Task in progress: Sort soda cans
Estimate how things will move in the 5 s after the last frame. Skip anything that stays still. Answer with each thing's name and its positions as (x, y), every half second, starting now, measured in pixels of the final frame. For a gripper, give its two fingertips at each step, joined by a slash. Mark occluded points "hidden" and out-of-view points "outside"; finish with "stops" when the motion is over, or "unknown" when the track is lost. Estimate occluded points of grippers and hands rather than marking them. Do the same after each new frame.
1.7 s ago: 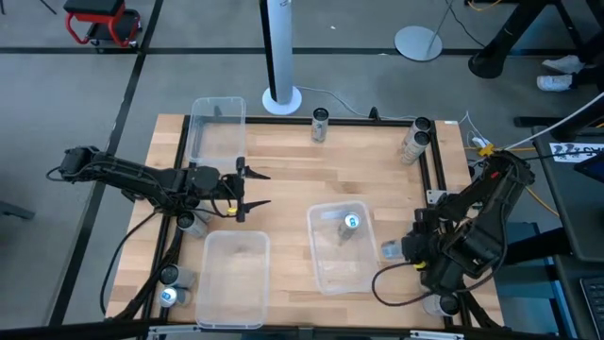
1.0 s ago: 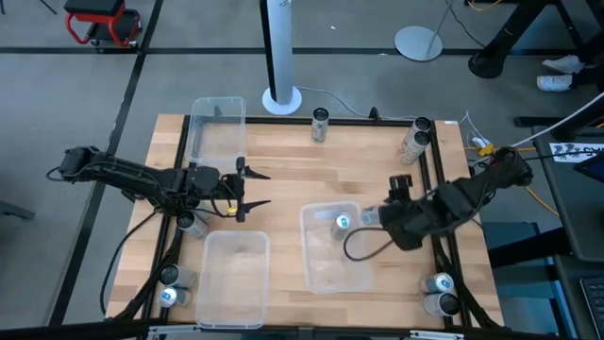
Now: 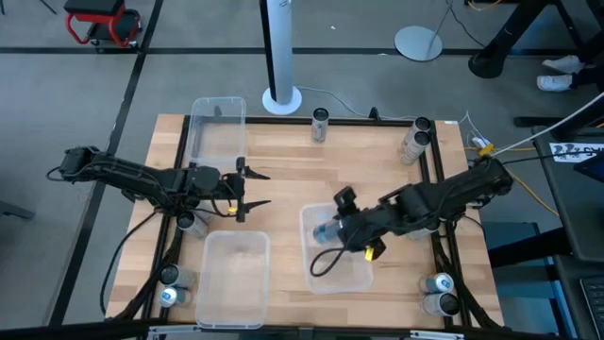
blue soda can: (330, 230) (335, 240) (339, 245) (341, 244) hidden hidden hidden hidden hidden hidden (343, 240)
robot's right gripper: (343, 235)/(335, 220) (348, 249)/(339, 235) (350, 249)/(340, 236) (350, 245)/(340, 231) (352, 245)/(342, 230) (349, 244)/(341, 229) (351, 248)/(340, 228) (356, 244)/(343, 222) (366, 260)/(350, 238) (393, 270)/(379, 246) (430, 273)/(421, 247)

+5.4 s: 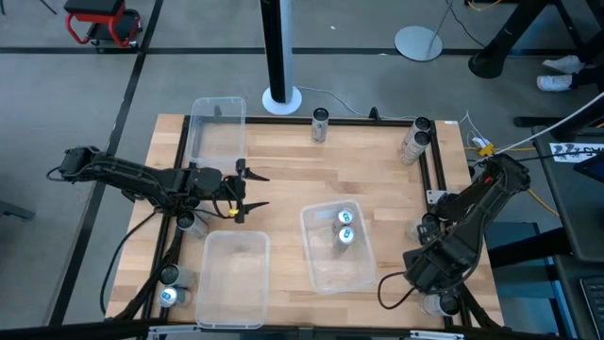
robot's right gripper: (441, 277)/(432, 252) (439, 285)/(436, 259) (434, 289)/(441, 265) (432, 291)/(441, 268) (436, 292)/(444, 269) (439, 292)/(445, 269) (438, 291)/(443, 268) (440, 287)/(442, 274) (441, 282)/(441, 268) (426, 273)/(426, 258) (409, 260)/(411, 245)

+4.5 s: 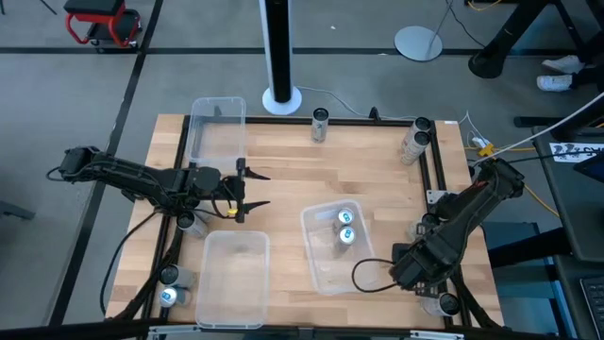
blue soda can: hidden hidden (379, 218) (365, 207) (347, 193) (328, 179) (322, 178) (320, 182) (318, 183) (316, 184) (307, 188)
robot's left gripper: (271, 180)/(271, 201) (271, 180)/(271, 201) (271, 182)/(270, 203) (272, 182)/(271, 204) (274, 180)/(273, 201) (302, 178)/(301, 200) (323, 175)/(321, 197) (321, 169)/(321, 190) (321, 171)/(321, 187) (319, 172)/(318, 187) (308, 180)/(306, 196)
robot's right gripper: (426, 273)/(426, 258) (409, 260)/(411, 245) (390, 236)/(394, 222) (377, 204)/(380, 191) (362, 185)/(363, 172) (339, 185)/(336, 173) (332, 188)/(329, 176) (328, 189)/(324, 177) (325, 190)/(321, 178) (329, 197)/(323, 182) (352, 200)/(348, 185)

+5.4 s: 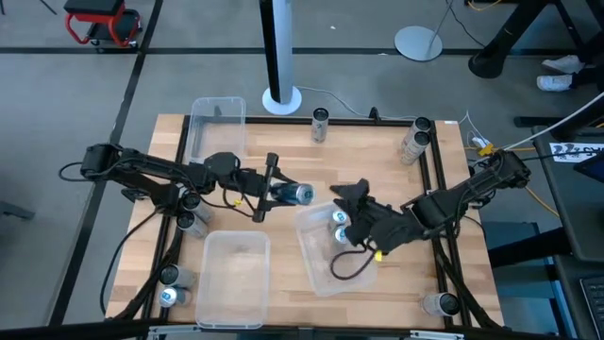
blue soda can: (292, 194) (292, 197) (288, 205) (287, 211) (290, 208) (292, 203) (292, 204) (295, 204) (298, 204) (301, 204) (311, 217)
robot's left gripper: (300, 187)/(296, 204) (300, 192)/(296, 208) (295, 207)/(287, 223) (297, 202)/(291, 217) (299, 200)/(293, 215) (300, 199)/(294, 213) (299, 201)/(293, 215) (299, 202)/(293, 216) (299, 201)/(293, 215) (297, 193)/(290, 214) (284, 200)/(276, 219)
robot's right gripper: (334, 201)/(330, 189) (317, 239)/(310, 231) (309, 229)/(303, 218) (301, 222)/(293, 209) (304, 219)/(295, 206) (303, 216)/(293, 204) (307, 211)/(296, 200) (305, 214)/(293, 201) (304, 211)/(294, 200) (311, 210)/(301, 201) (332, 226)/(322, 214)

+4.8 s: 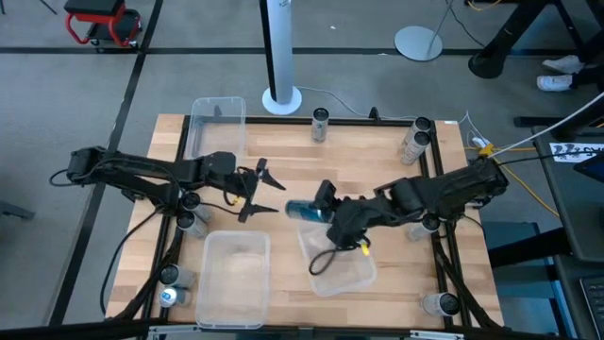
blue soda can: (306, 211) (320, 227) (314, 225) hidden hidden hidden hidden (312, 224) stops
robot's left gripper: (286, 192)/(279, 212) (289, 208)/(281, 227) (298, 211)/(290, 230) (300, 210)/(292, 230) (300, 210)/(292, 230) (300, 210)/(292, 230) (294, 196)/(289, 216) (263, 167)/(263, 188) (229, 166)/(234, 185) (223, 172)/(230, 190) (219, 223)/(223, 244)
robot's right gripper: (321, 217)/(311, 207) (333, 232)/(322, 219) (329, 229)/(319, 217) (322, 231)/(312, 220) (322, 231)/(310, 218) (323, 226)/(310, 212) (342, 226)/(326, 213) (351, 211)/(338, 198) (368, 182)/(363, 170) (370, 175)/(366, 165) (369, 178)/(365, 168)

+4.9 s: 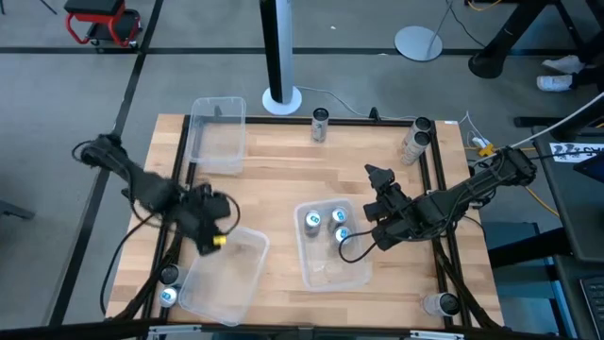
robot's left gripper: (223, 214)/(227, 235) (196, 265)/(204, 287) (159, 305)/(172, 324) (157, 298)/(173, 313) (159, 291)/(175, 306) (164, 292)/(180, 307) (162, 290)/(177, 305) (165, 290)/(179, 306) (166, 293)/(177, 305) (164, 303)/(174, 316) (155, 311)/(165, 326)
robot's right gripper: (370, 176)/(366, 166) (367, 184)/(362, 173) (363, 189)/(359, 177) (361, 192)/(357, 179) (361, 192)/(357, 179) (360, 195)/(354, 183) stops

